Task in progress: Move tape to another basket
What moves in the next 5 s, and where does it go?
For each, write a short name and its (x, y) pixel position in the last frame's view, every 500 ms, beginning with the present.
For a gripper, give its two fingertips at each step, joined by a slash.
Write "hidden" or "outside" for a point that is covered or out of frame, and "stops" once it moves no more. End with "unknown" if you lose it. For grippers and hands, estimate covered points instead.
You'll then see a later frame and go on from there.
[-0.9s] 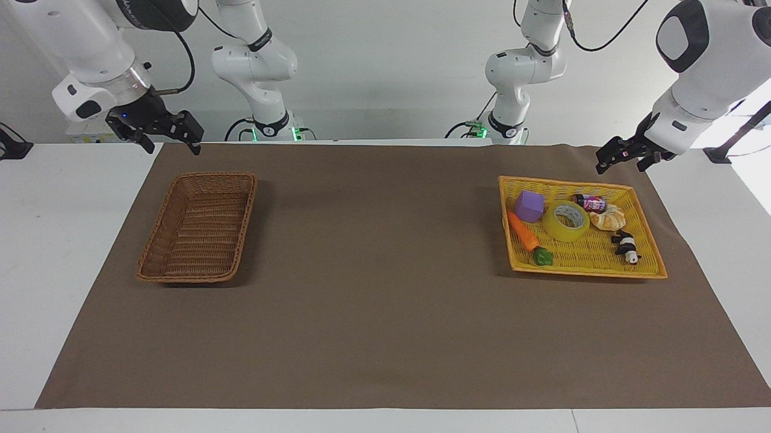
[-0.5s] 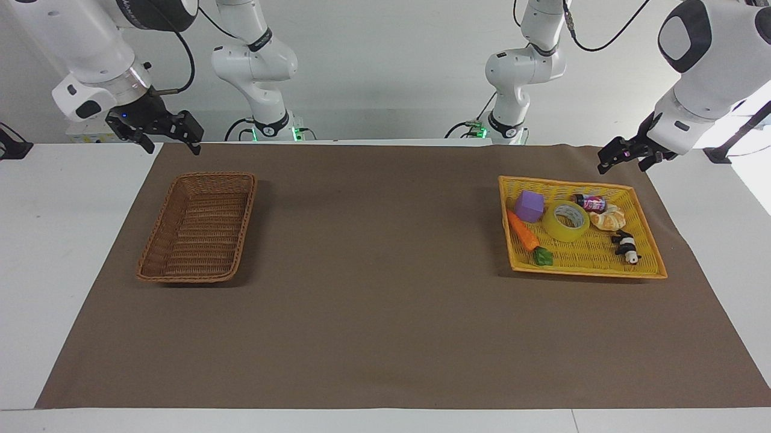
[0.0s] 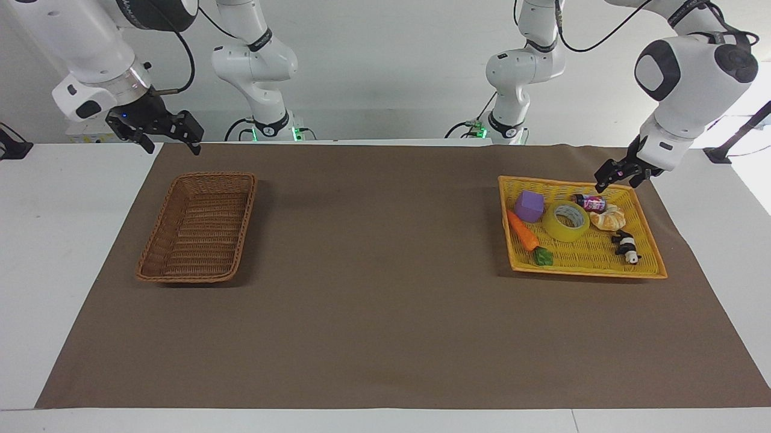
yellow tape roll: (566, 220) (566, 220) (566, 220) (566, 220) (565, 221) (570, 221) (543, 216) (457, 198) (413, 186) stops
robot's left gripper: (600, 190)/(632, 185) (576, 201)/(603, 196) (573, 213)/(594, 210) (570, 221)/(589, 220) (565, 225)/(582, 224) (571, 228)/(578, 228) (582, 221)/(589, 221) (453, 203)/(460, 204) (419, 193)/(426, 194) stops
robot's right gripper: (153, 150)/(196, 152) (153, 150)/(196, 152) (153, 150)/(196, 152) (153, 150)/(196, 152) (153, 150)/(196, 152) (153, 150)/(196, 152) (150, 150)/(193, 152) (181, 155)/(219, 147) (265, 166)/(288, 146) (351, 194)/(367, 176) (381, 196)/(396, 179)

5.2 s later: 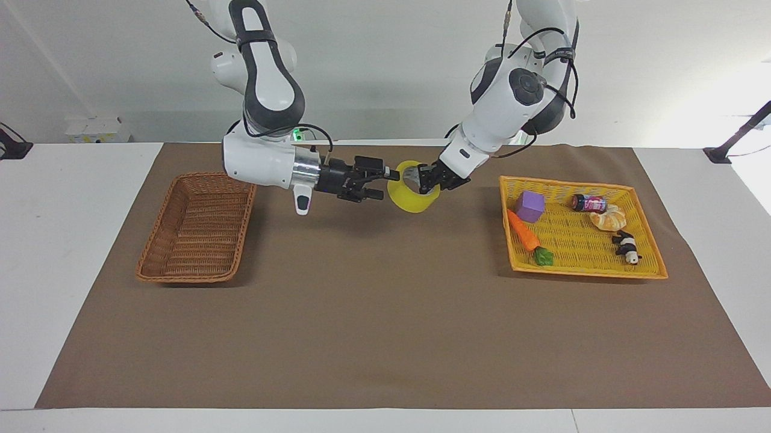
yellow tape roll: (413, 186) (413, 186) (413, 186) (413, 186) (387, 192) (306, 198) (210, 201) (205, 210) (212, 216) (211, 220) (209, 224)
robot's left gripper: (422, 195)/(429, 195) (422, 195)/(429, 195) (422, 194)/(429, 195) (419, 193)/(435, 194) (547, 194)/(579, 189) (642, 191)/(675, 186) (629, 192)/(663, 187) (618, 172)/(655, 168) (625, 167)/(665, 163) (614, 172)/(654, 169) (610, 173)/(651, 170)
robot's right gripper: (383, 195)/(398, 177) (392, 190)/(407, 171) (397, 189)/(406, 177) (397, 189)/(406, 177) (389, 192)/(399, 180) (290, 203)/(296, 193) (184, 195)/(190, 185) (194, 215)/(199, 204) (202, 219)/(208, 209) (196, 224)/(207, 205) (169, 222)/(193, 200)

